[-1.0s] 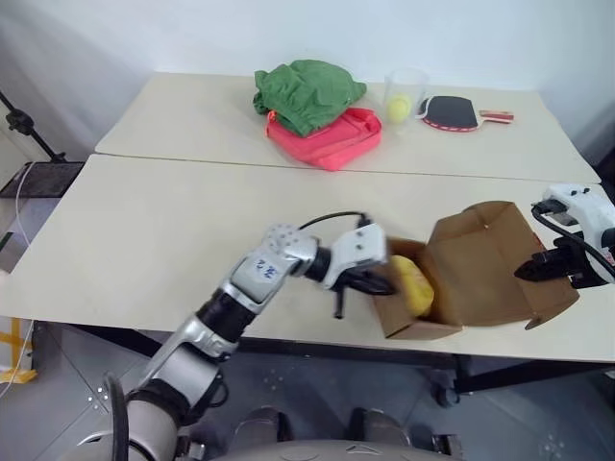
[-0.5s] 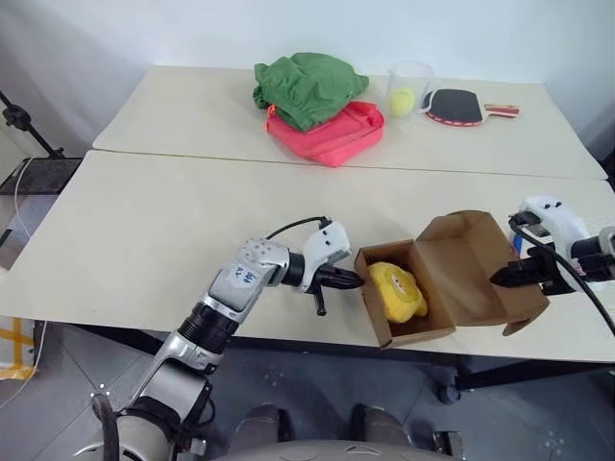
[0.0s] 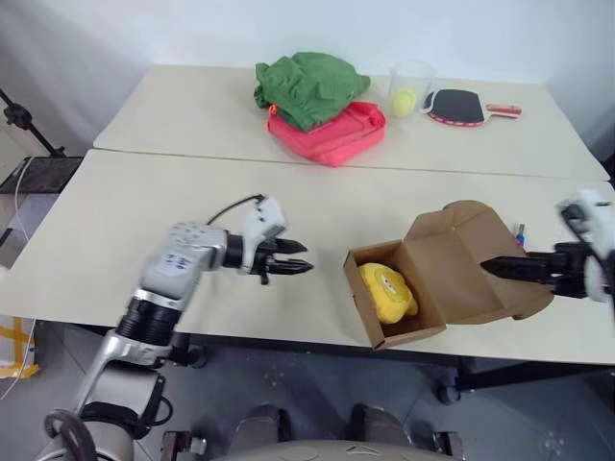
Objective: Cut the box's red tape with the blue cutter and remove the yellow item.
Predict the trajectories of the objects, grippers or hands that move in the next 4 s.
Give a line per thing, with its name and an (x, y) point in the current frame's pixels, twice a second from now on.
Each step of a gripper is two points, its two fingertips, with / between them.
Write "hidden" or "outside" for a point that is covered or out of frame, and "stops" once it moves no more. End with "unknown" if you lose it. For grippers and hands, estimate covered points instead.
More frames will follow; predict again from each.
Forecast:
brown cardboard box: (443, 275) (428, 274) (439, 274) (443, 275) (447, 278) (444, 269) (437, 265) (429, 263) (423, 261)
yellow plush toy: (387, 293) (375, 291) (384, 292) (387, 293) (388, 294) (401, 279) (337, 261) (252, 242) (190, 229)
blue cutter: (519, 250) (500, 243) (513, 248) (519, 250) (521, 250) (522, 251) (513, 248) (502, 244) (493, 241)
left gripper: (307, 249)/(314, 267) (189, 266)/(202, 300) (321, 241)/(320, 285) (399, 267)/(393, 303) (397, 285)/(389, 310) (405, 275)/(401, 286) (335, 255)/(339, 265) (244, 233)/(256, 245) (160, 210)/(186, 229)
right gripper: (480, 263)/(481, 266) (526, 219)/(511, 270) (515, 246)/(502, 303) (516, 270)/(494, 325) (514, 274)/(484, 326) (502, 270)/(471, 323) (469, 258)/(444, 312) (432, 244)/(412, 300) (413, 225)/(396, 280)

